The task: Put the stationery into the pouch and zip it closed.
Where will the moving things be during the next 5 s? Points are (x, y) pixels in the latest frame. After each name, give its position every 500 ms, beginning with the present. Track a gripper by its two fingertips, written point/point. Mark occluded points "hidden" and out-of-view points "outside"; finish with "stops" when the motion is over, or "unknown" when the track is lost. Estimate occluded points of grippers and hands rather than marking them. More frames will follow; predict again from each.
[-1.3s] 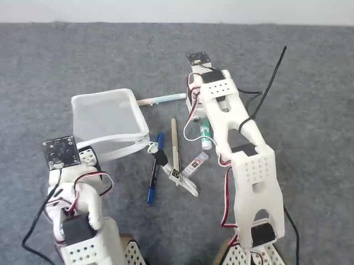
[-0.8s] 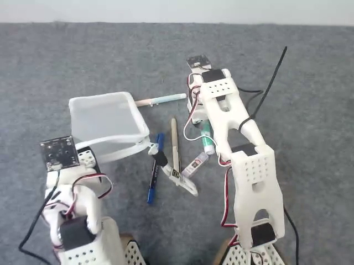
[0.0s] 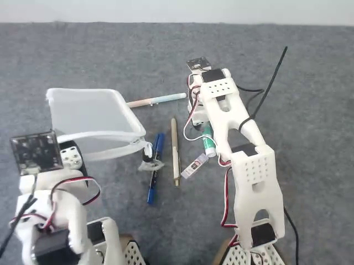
translucent white mesh zipper pouch: (95, 123) (102, 120) (108, 117) (115, 114) (114, 112) (112, 110) stops
green and white glue stick: (207, 137) (207, 134) (207, 130) (207, 126) (193, 103) (174, 87) (148, 85) (134, 87) (128, 84) (123, 82) (115, 99)
left gripper: (62, 149)/(66, 148) (66, 138)/(71, 137) (70, 127)/(75, 126) (75, 116)/(79, 115) (74, 115)/(78, 114) (72, 114)/(77, 113) stops
right gripper: (200, 128)/(210, 125) (199, 124)/(210, 121) (199, 120)/(211, 117) (199, 116)/(211, 113) (178, 94)/(193, 86) (154, 78)/(170, 65) (128, 76)/(144, 61) (115, 80)/(131, 65) (113, 79)/(129, 64) (110, 78)/(125, 65) (103, 97)/(117, 83)

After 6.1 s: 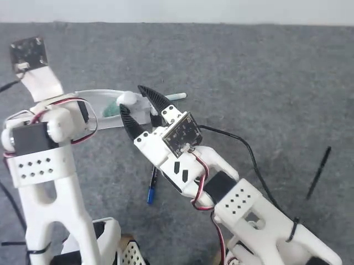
translucent white mesh zipper pouch: (111, 110) (111, 110) (111, 110) (111, 110) (100, 109) (95, 108) (92, 108) stops
green and white glue stick: (115, 107) (111, 109) (111, 109) (111, 109) (105, 106) (101, 105) (98, 105) stops
beige pen: hidden (175, 151) (175, 151) (175, 151) (175, 151) (175, 151) (175, 151) (176, 152) (179, 156) (186, 163) (190, 165)
left gripper: (71, 114)/(75, 113) (71, 114)/(75, 113) (71, 114)/(75, 113) (71, 114)/(75, 113) (63, 115)/(68, 114) (59, 116)/(64, 114) (57, 117)/(61, 115) stops
right gripper: (121, 105)/(139, 86) (132, 100)/(151, 80) (173, 101)/(194, 89) (186, 121)/(206, 114) (184, 134)/(203, 129) (179, 135)/(197, 130) (173, 133)/(190, 127) (169, 131)/(184, 125) (170, 132)/(181, 128) (176, 132)/(184, 130) (179, 131)/(186, 129)

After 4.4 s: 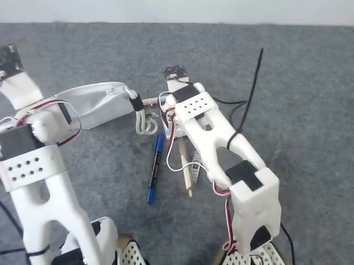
beige pen: (185, 162) (189, 165) (191, 170) (190, 167) (173, 156) (147, 144) (129, 105) (111, 79) (99, 68) (96, 79) (97, 97)
right gripper: (175, 132)/(183, 130) (178, 132)/(186, 129) (179, 136)/(187, 133) (178, 136)/(187, 132) (162, 126)/(173, 122) (136, 114)/(149, 109) (123, 81)/(139, 74) (107, 55)/(125, 49) (96, 45)/(111, 39) (88, 59)/(99, 53) (85, 84)/(94, 76)

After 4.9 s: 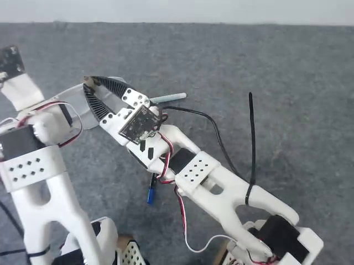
translucent white mesh zipper pouch: (88, 105) (89, 106) (90, 107) (90, 107) (90, 107) (82, 108) (74, 108) (67, 109) stops
green and white glue stick: (94, 104) (95, 104) (95, 105) (95, 105) (95, 105) (89, 105) (82, 105) (76, 105) stops
blue and black marker: (155, 168) (155, 168) (155, 168) (155, 168) (155, 168) (155, 168) (155, 168) (155, 168) (160, 171) (165, 174) (169, 176)
left gripper: (55, 117)/(59, 115) (55, 117)/(59, 115) (55, 117)/(59, 115) (55, 117)/(59, 115) (55, 117)/(59, 115) (49, 119)/(53, 117) (43, 121)/(47, 119) (36, 123)/(40, 121) stops
right gripper: (84, 84)/(92, 77) (87, 83)/(101, 68) (90, 81)/(110, 60) (100, 79)/(123, 56) (155, 106)/(179, 96) (155, 119)/(176, 109) (155, 131)/(174, 123) (155, 144)/(172, 136) (156, 147)/(169, 141) (156, 150)/(167, 145) (157, 152)/(165, 149)

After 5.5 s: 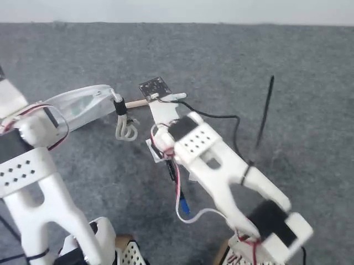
translucent white mesh zipper pouch: (74, 110) (75, 111) (75, 111) (75, 111) (75, 111) (84, 109) (98, 107) (103, 107) stops
green and white glue stick: (79, 106) (81, 107) (81, 107) (81, 107) (81, 107) (85, 108) (92, 107) (95, 107) stops
blue and black marker: (174, 177) (172, 169) (166, 153) (151, 126) (132, 110) (118, 99) (114, 94) (110, 91) (103, 87) (108, 98) (101, 112)
left gripper: (42, 121)/(46, 119) (43, 121)/(47, 119) (43, 121)/(47, 119) (43, 121)/(47, 119) (43, 121)/(47, 119) (50, 119)/(54, 117) (62, 116)/(66, 114) (67, 115)/(71, 114) stops
right gripper: (159, 151)/(167, 147) (159, 144)/(168, 140) (153, 126)/(165, 121) (142, 103)/(155, 97) (125, 98)/(141, 88) (111, 94)/(131, 81) (108, 89)/(130, 76) (103, 85)/(121, 73) (92, 78)/(105, 69) (90, 88)/(101, 79) (92, 86)/(109, 66)

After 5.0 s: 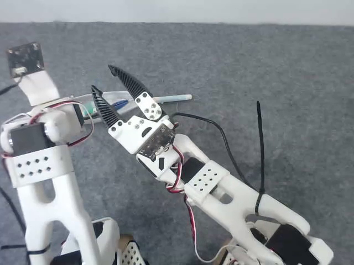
small white pencil lead case: hidden hidden hidden (196, 167) (196, 167) (196, 167) (195, 167) (195, 167) (194, 164) (194, 161) (194, 158)
right gripper: (92, 86)/(109, 66) (108, 68)/(126, 49) (130, 67)/(150, 51) (155, 84)/(174, 72) (183, 118)/(202, 111) (187, 149)/(204, 143) (188, 155)/(202, 151) (189, 161)/(200, 158) (189, 158)/(199, 154) (188, 154)/(199, 150) (188, 151)/(198, 147)

